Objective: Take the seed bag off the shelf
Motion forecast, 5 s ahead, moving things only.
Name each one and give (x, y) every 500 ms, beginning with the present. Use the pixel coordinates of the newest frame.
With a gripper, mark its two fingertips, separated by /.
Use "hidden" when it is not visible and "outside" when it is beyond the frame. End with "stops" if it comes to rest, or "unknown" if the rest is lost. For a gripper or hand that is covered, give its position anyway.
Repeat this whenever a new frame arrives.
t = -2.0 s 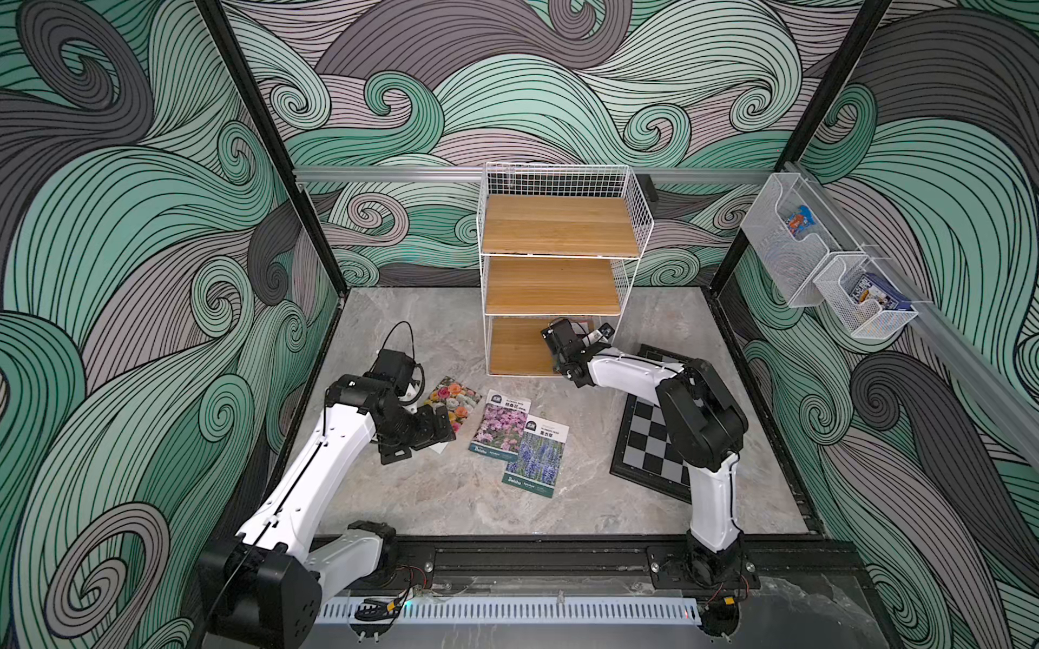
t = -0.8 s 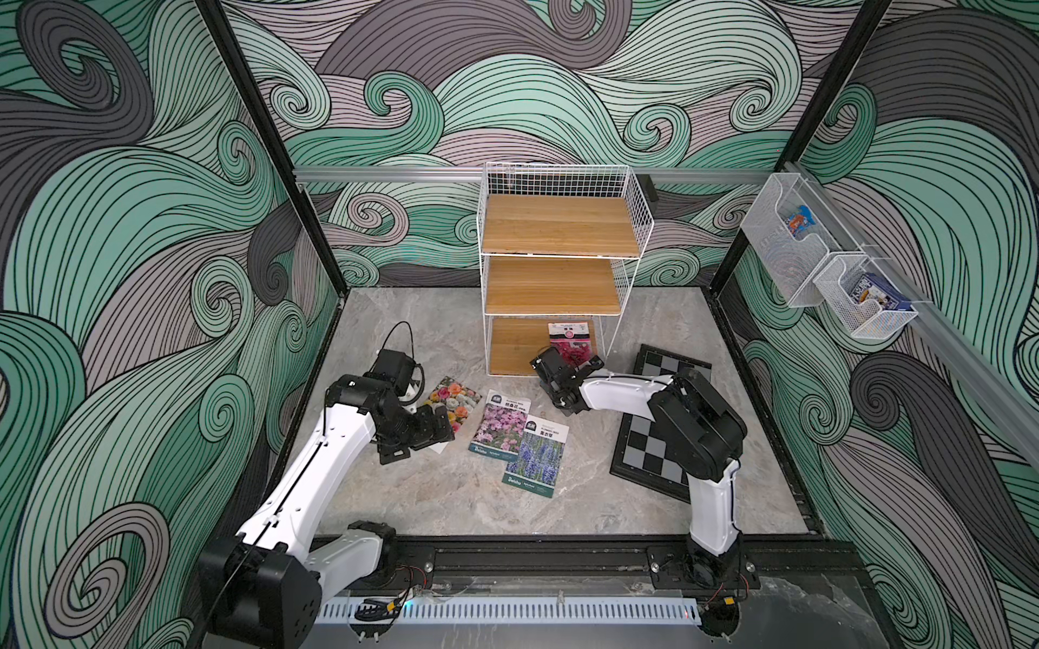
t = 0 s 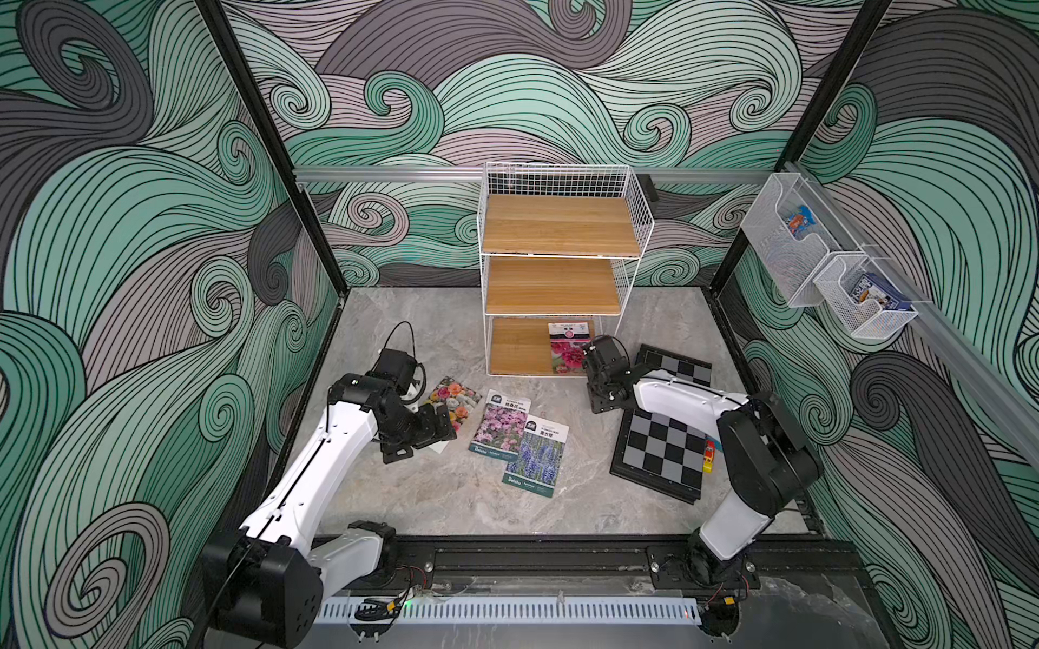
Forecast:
robot's left gripper: (415, 453)/(455, 436) (416, 454)/(456, 437) (415, 455)/(454, 437) (421, 446)/(455, 427) (428, 435)/(462, 417) (485, 411)/(522, 399) (527, 392)/(558, 379) (533, 385)/(563, 374) (532, 377)/(560, 361) (540, 380)/(563, 367) (536, 383)/(551, 375)
robot's right gripper: (590, 367)/(597, 398) (579, 363)/(583, 391) (581, 374)/(586, 389) (578, 385)/(589, 412) (563, 350)/(577, 380) (600, 378)/(611, 410) (628, 383)/(637, 417) (627, 406)/(636, 439) stops

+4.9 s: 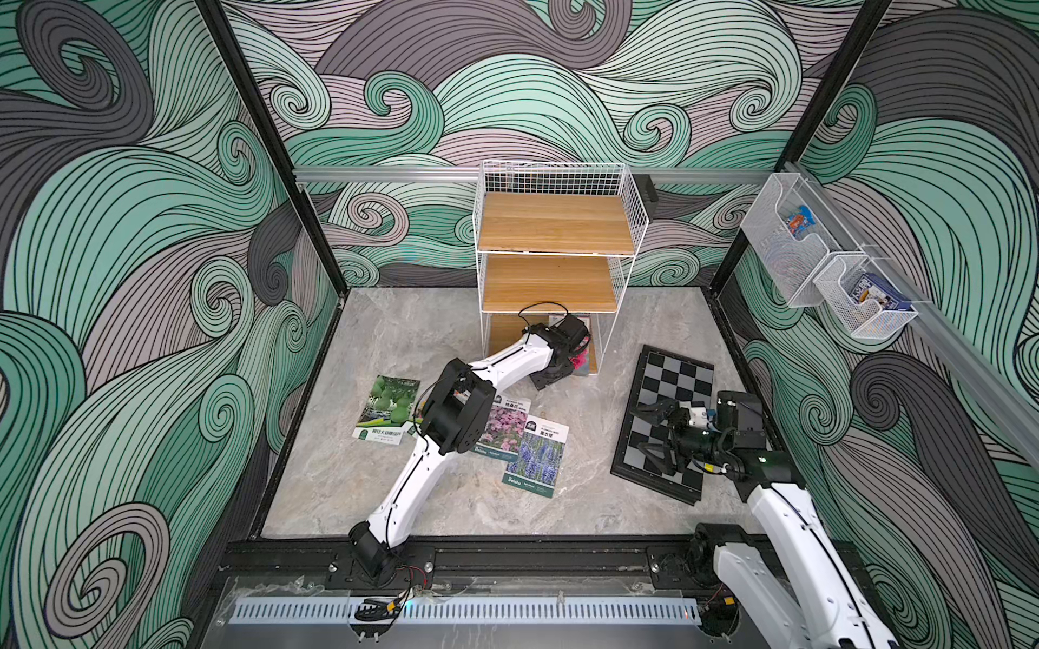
robot's left gripper: (538, 383)/(554, 374) (519, 389)/(542, 375) (534, 377)/(558, 357) (552, 383)/(575, 366) (550, 383)/(561, 375) (516, 390)/(529, 378) (546, 374)/(546, 373) (557, 364)/(557, 363) (562, 339)/(563, 338) (561, 351)/(561, 350) (559, 362)/(560, 362)

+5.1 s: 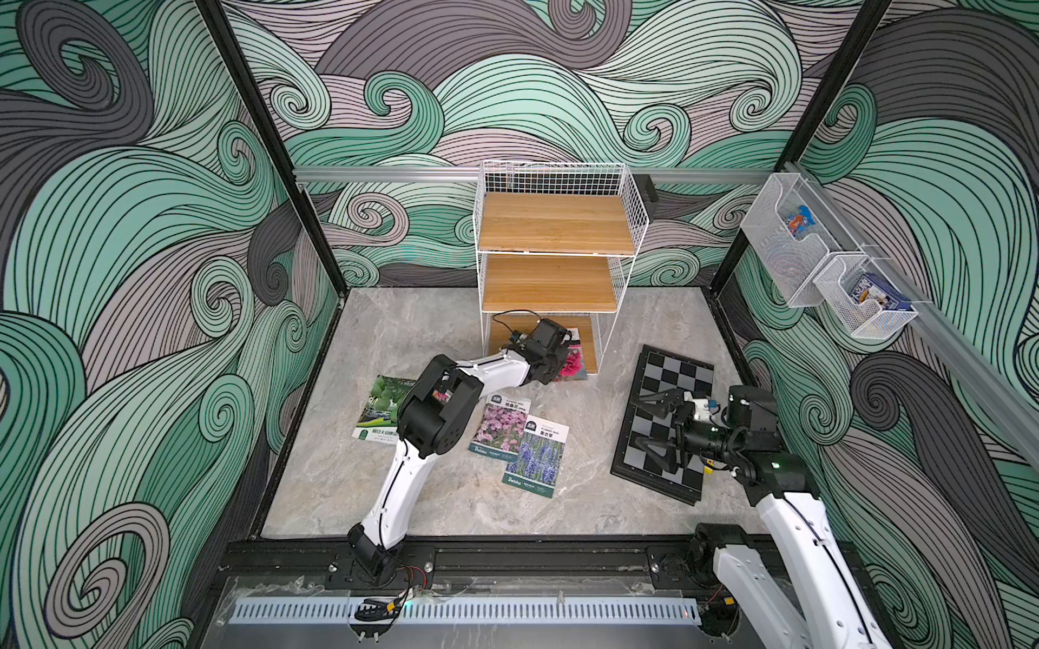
seed bag with magenta flowers: (563, 354) (561, 355) (561, 355) (560, 355) (560, 355) (560, 355) (558, 352) (555, 349) (562, 354) (571, 393) (589, 419)
robot's left gripper: (558, 363)/(562, 358) (547, 365)/(556, 353) (534, 393)/(545, 381) (505, 406)/(521, 394) (460, 409)/(479, 396) (454, 415)/(474, 402) (452, 426)/(474, 415) (449, 436)/(471, 425) (451, 437)/(472, 426) (450, 448)/(472, 436) (452, 449)/(474, 438)
robot's right gripper: (632, 400)/(636, 440) (632, 400)/(636, 440) (632, 399)/(638, 440) (596, 407)/(615, 443) (562, 383)/(586, 411) (557, 368)/(573, 390) (556, 368)/(562, 380) (561, 379)/(561, 379) (564, 376)/(565, 377) (576, 413)/(576, 414) (597, 451)/(598, 452)

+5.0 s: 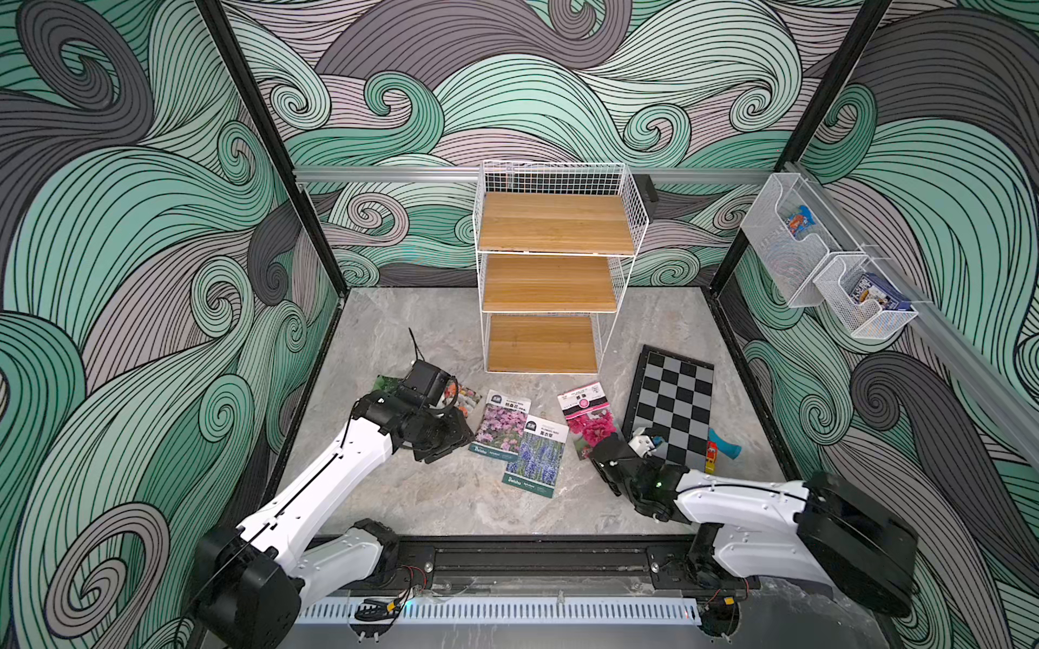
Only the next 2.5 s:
robot's left gripper: (452, 449)/(474, 438) (445, 454)/(475, 440) (414, 427)/(457, 414) (385, 415)/(425, 409) (379, 386)/(417, 379) (394, 374)/(430, 372)
robot's right gripper: (597, 451)/(598, 452) (574, 429)/(588, 453) (618, 411)/(646, 442) (663, 402)/(702, 420) (660, 400)/(700, 410) (646, 377)/(684, 379)

